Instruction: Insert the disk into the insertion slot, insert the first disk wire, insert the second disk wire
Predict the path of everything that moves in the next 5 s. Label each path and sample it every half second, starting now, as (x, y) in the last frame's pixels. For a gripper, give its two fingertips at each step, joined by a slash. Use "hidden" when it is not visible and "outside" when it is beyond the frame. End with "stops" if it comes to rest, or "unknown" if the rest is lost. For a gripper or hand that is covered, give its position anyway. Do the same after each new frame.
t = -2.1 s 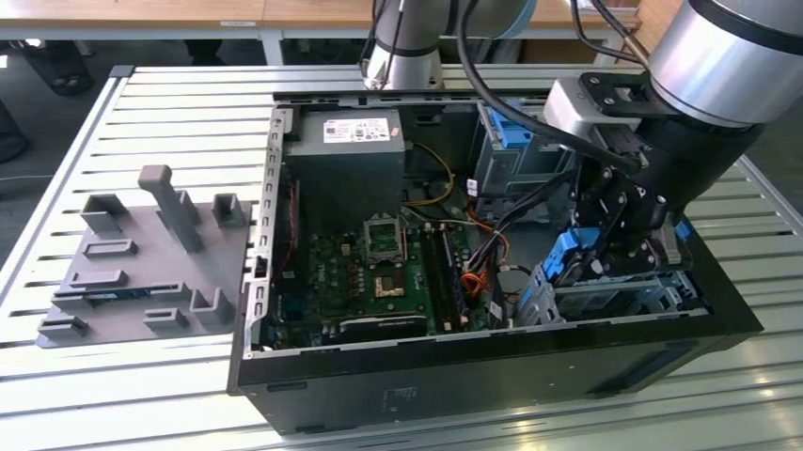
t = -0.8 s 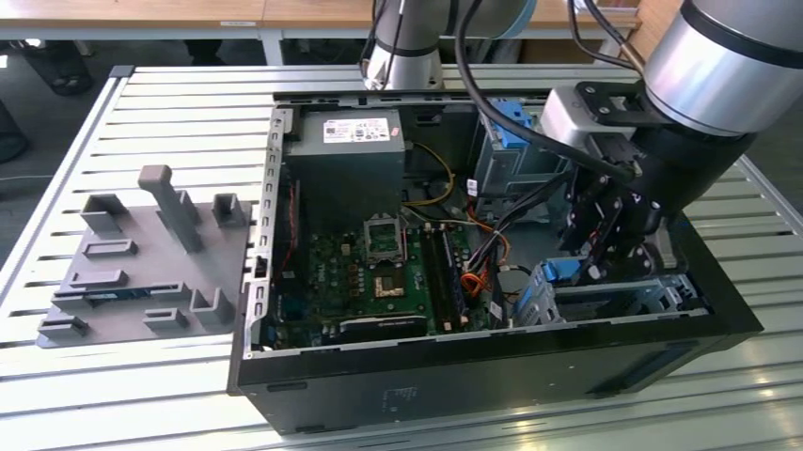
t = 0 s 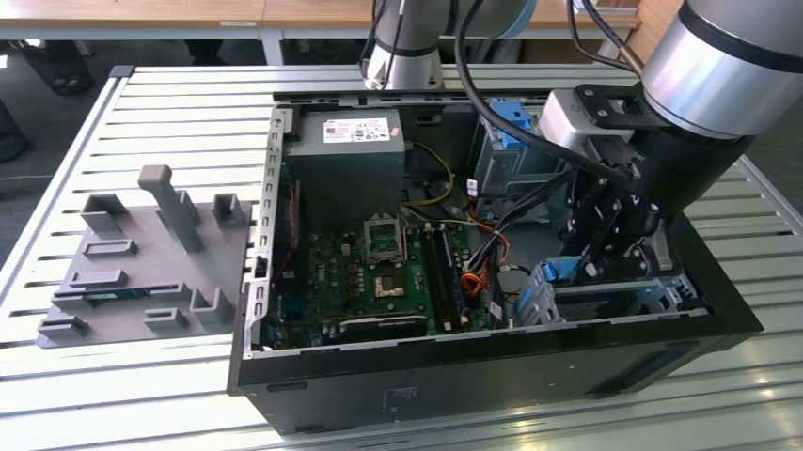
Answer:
gripper: (569, 252)/(582, 282) (572, 261)/(578, 274) (575, 268)/(576, 268) (575, 268)/(576, 268) (576, 267)/(576, 268) (576, 267)/(576, 267) (576, 266)/(577, 267) (578, 264)/(578, 264) stops

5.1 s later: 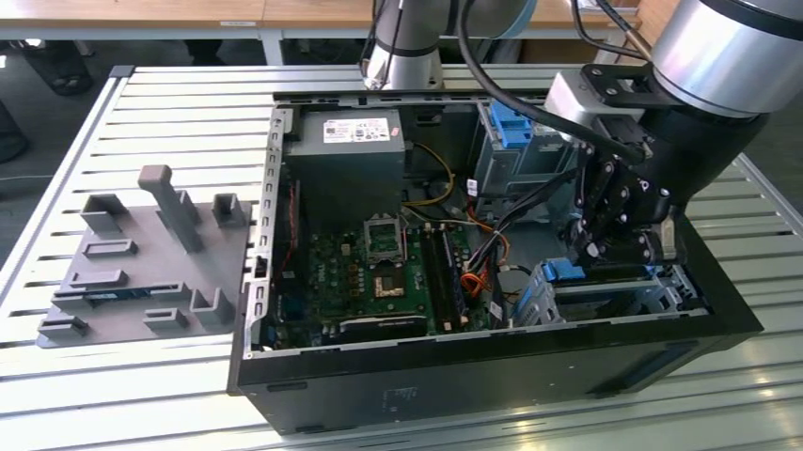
gripper: (580, 259)/(581, 260) (585, 260)/(586, 260) (588, 259)/(589, 259) (594, 253)/(594, 253) (596, 252)/(596, 252) (608, 249)/(608, 250) (610, 246)/(610, 246) (610, 243)/(611, 244) (611, 241)/(612, 241) (614, 237)/(614, 238) (618, 235)/(619, 236)

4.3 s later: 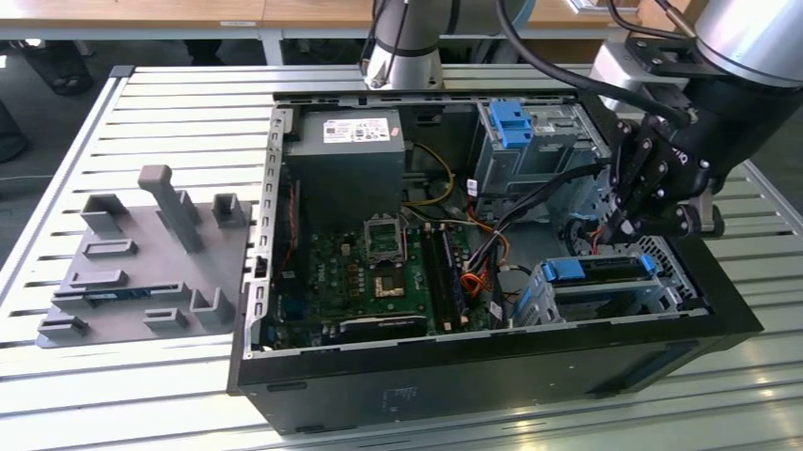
gripper: (613, 239)/(613, 239) (616, 236)/(617, 236) (621, 234)/(621, 234) (624, 230)/(627, 236) (623, 227)/(629, 238) (622, 225)/(626, 236) (620, 224)/(624, 235) (621, 227)/(625, 238) stops

